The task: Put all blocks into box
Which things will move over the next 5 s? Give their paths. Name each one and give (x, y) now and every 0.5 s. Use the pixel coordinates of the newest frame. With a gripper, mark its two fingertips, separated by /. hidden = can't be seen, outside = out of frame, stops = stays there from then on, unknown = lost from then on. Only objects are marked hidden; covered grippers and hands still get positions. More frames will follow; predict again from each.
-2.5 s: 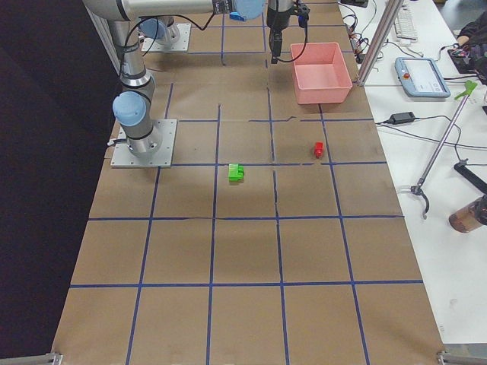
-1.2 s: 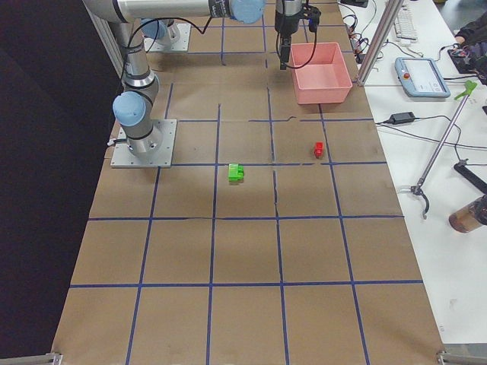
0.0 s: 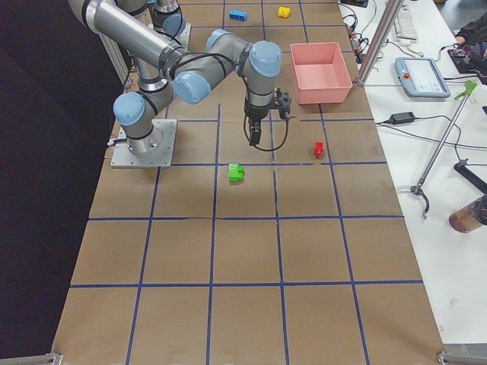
green block: (236, 173) (236, 173) (236, 173) (236, 173) (236, 172) (236, 172) (240, 167) (254, 152) (268, 136) (275, 126) (277, 120)
blue block: (238, 15) (238, 15) (238, 15) (238, 15) (238, 14) (238, 14) (241, 12) (256, 10) (270, 8) (288, 23) (308, 50)
robot's left gripper: outside/(242, 1) (245, 2)/(240, 8) (243, 9)/(237, 14) (241, 13)/(236, 18) (240, 15)/(236, 19) (239, 17)/(237, 19) (239, 16)/(239, 17) (244, 10)/(244, 12) (266, 7)/(266, 9) (294, 20)/(294, 21) (322, 39)/(323, 40)
robot's right gripper: (251, 125)/(252, 145) (239, 139)/(241, 159) (238, 152)/(238, 171) (240, 160)/(238, 178) (240, 162)/(237, 180) (239, 164)/(237, 180) (239, 166)/(237, 179) (249, 165)/(248, 178) (270, 140)/(269, 155) (281, 111)/(283, 125) (282, 109)/(284, 123)

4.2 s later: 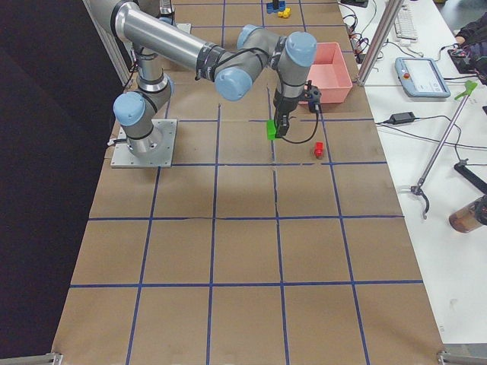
green block: (273, 129) (275, 123) (278, 118) (281, 109) (284, 100) (295, 91) (308, 81) (320, 72) (317, 80) hidden hidden
blue block: (275, 7) (296, 34) (316, 61) (321, 75) (317, 83) stops
robot's left gripper: (276, 11)/(276, 13) (307, 28)/(308, 29) (326, 46)/(327, 47) (315, 50)/(321, 57) (307, 24)/(308, 34) (285, 3)/(281, 13) (282, 2)/(276, 11) (280, 6)/(274, 14) (283, 7)/(276, 15) (285, 7)/(278, 15) (285, 10)/(279, 17)
robot's right gripper: (277, 124)/(277, 139) (282, 109)/(284, 124) (282, 109)/(284, 123) (282, 109)/(284, 123) (287, 95)/(288, 108) (309, 63)/(310, 74) (323, 57)/(324, 67) (323, 66)/(324, 79) (322, 62)/(324, 76) (321, 60)/(323, 73) (329, 66)/(331, 80)

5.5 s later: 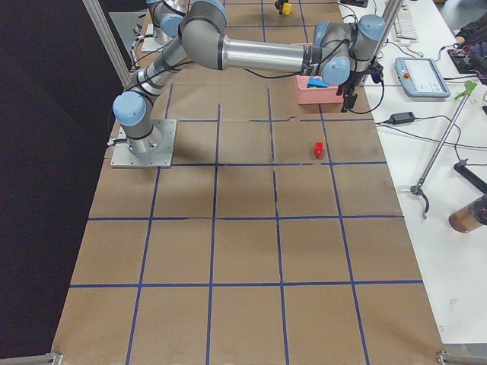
red block: (319, 150) (319, 150) (319, 150) (319, 150) (319, 150) (319, 150) (319, 150) (320, 150) (325, 136) (327, 117) (325, 95)
yellow block: (286, 8) (293, 6) (302, 13) (315, 40) (329, 67) (334, 79) (333, 82) (334, 83) hidden hidden hidden
robot's left gripper: (283, 13)/(281, 15) (287, 10)/(286, 11) (298, 17)/(298, 19) (314, 32)/(315, 33) (333, 47)/(338, 49) (328, 47)/(340, 51) (310, 28)/(317, 36) (285, 4)/(285, 16) outside outside outside
robot's right gripper: (339, 96)/(343, 112) (329, 118)/(337, 135) (321, 131)/(337, 144) (316, 142)/(334, 152) (313, 148)/(331, 157) (311, 149)/(328, 159) (312, 149)/(326, 157) (316, 152)/(322, 155) (321, 144)/(328, 147) (327, 103)/(332, 108) (326, 70)/(328, 75)

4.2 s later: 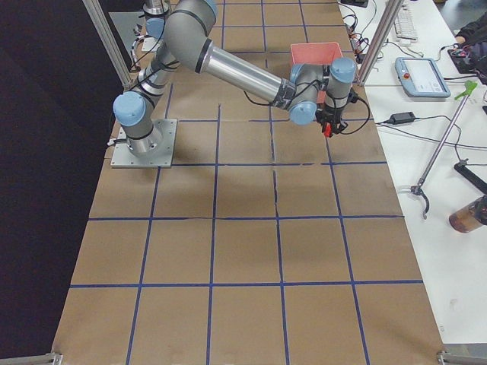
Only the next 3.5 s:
red block: (328, 130) (326, 108) (324, 86) (323, 71) hidden hidden hidden hidden
robot's right gripper: (324, 131)/(331, 135) (328, 85)/(332, 90) (322, 68)/(324, 73) (316, 68)/(317, 77) (316, 60)/(319, 73) (316, 62)/(318, 76) (292, 61)/(293, 77) (268, 53)/(267, 68)

